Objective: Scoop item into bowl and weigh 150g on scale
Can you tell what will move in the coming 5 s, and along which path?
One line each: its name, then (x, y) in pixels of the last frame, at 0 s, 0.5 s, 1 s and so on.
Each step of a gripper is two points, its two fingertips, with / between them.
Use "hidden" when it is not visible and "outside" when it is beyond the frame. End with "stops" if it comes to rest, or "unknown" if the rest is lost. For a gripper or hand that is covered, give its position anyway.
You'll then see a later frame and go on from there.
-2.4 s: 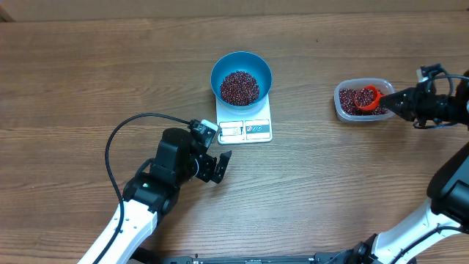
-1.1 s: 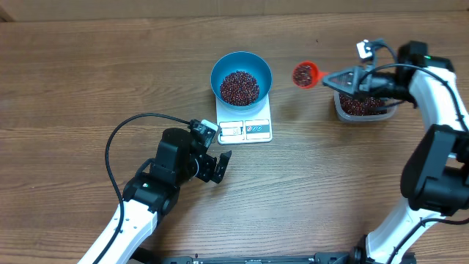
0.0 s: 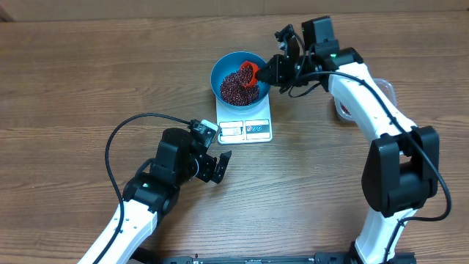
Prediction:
red measuring scoop: (251, 73) (251, 66) hidden hidden hidden hidden (368, 97) (355, 95) (354, 96) (361, 95) (363, 91)
robot's right gripper: (258, 76)/(258, 76) (256, 72)/(256, 72) (250, 73)/(250, 73) (253, 73)/(253, 73) (307, 63)/(307, 63) (378, 79)/(378, 79) (369, 97)/(369, 97) (355, 98)/(355, 98) (349, 109)/(349, 109) (360, 104)/(360, 104) (372, 103)/(372, 103)

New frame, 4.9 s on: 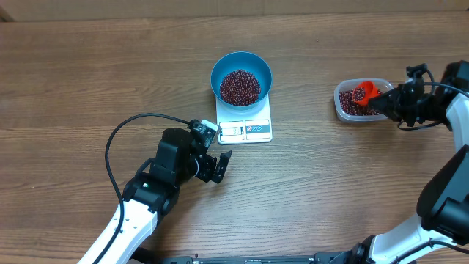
red measuring scoop: (367, 94) (345, 82) (322, 70) (275, 67) (260, 64) (256, 61) (252, 60) (248, 61) (254, 54) (292, 65) (338, 81)
robot's right gripper: (370, 103)/(370, 103) (370, 105)/(370, 105) (337, 83)/(337, 83) (278, 77)/(278, 77) (263, 76)/(263, 76) (261, 74)/(261, 74) (259, 75)/(259, 75) (258, 74)/(258, 74) (260, 67)/(260, 67) (338, 63)/(338, 63) (371, 91)/(371, 91)

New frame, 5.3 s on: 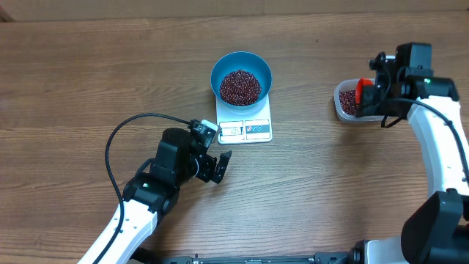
red measuring scoop: (365, 91) (363, 93) (361, 96) (364, 97) (367, 98) (367, 93) (341, 81) (286, 71) (262, 67) (256, 63) (250, 62)
robot's right gripper: (365, 104)/(365, 104) (368, 109)/(368, 109) (355, 112)/(355, 112) (358, 112)/(358, 112) (367, 110)/(367, 110) (371, 108)/(371, 108) (346, 87)/(346, 87) (289, 80)/(289, 80) (265, 82)/(265, 82) (261, 78)/(261, 78) (256, 78)/(256, 78)

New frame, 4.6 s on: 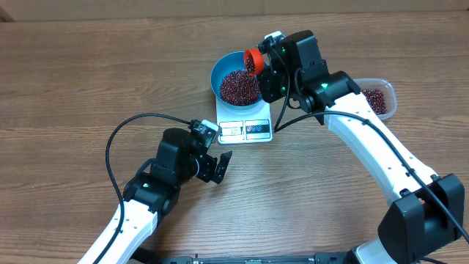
red measuring scoop: (255, 62) (249, 62) (253, 60) (275, 59) (338, 62) (376, 81) (369, 97) (364, 102) (357, 101) (358, 100) (367, 99)
robot's right gripper: (261, 77)/(261, 77) (257, 78)/(257, 78) (258, 76)/(258, 76) (288, 71)/(288, 71) (349, 79)/(349, 79) (375, 95)/(375, 95) (371, 109)/(371, 109) (367, 112)/(367, 112) (355, 115)/(355, 115) (352, 113)/(352, 113) (368, 110)/(368, 110)

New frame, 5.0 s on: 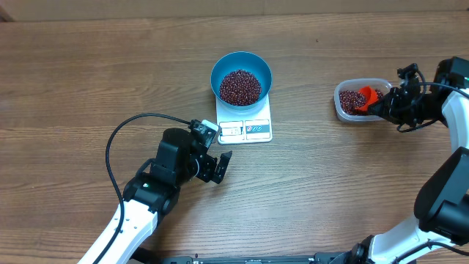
red measuring scoop: (367, 99) (365, 96) (363, 93) (356, 88) (325, 78) (283, 64) (268, 67) (254, 69) (251, 67) stops
robot's right gripper: (369, 109)/(369, 109) (366, 105)/(366, 105) (365, 105)/(365, 105) (365, 98)/(365, 98) (333, 91)/(333, 91) (279, 79)/(279, 79) (257, 82)/(257, 82) (261, 81)/(261, 81) (255, 83)/(255, 83) stops

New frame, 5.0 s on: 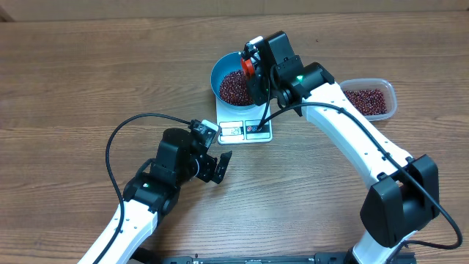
robot's right gripper: (257, 83)/(257, 83) (257, 83)/(257, 83) (257, 83)/(257, 83) (257, 83)/(257, 83) (257, 83)/(257, 83) (257, 82)/(257, 82) (257, 82)/(257, 82) (257, 82)/(257, 82) (301, 64)/(301, 64) (380, 86)/(380, 86) (373, 108)/(373, 108)

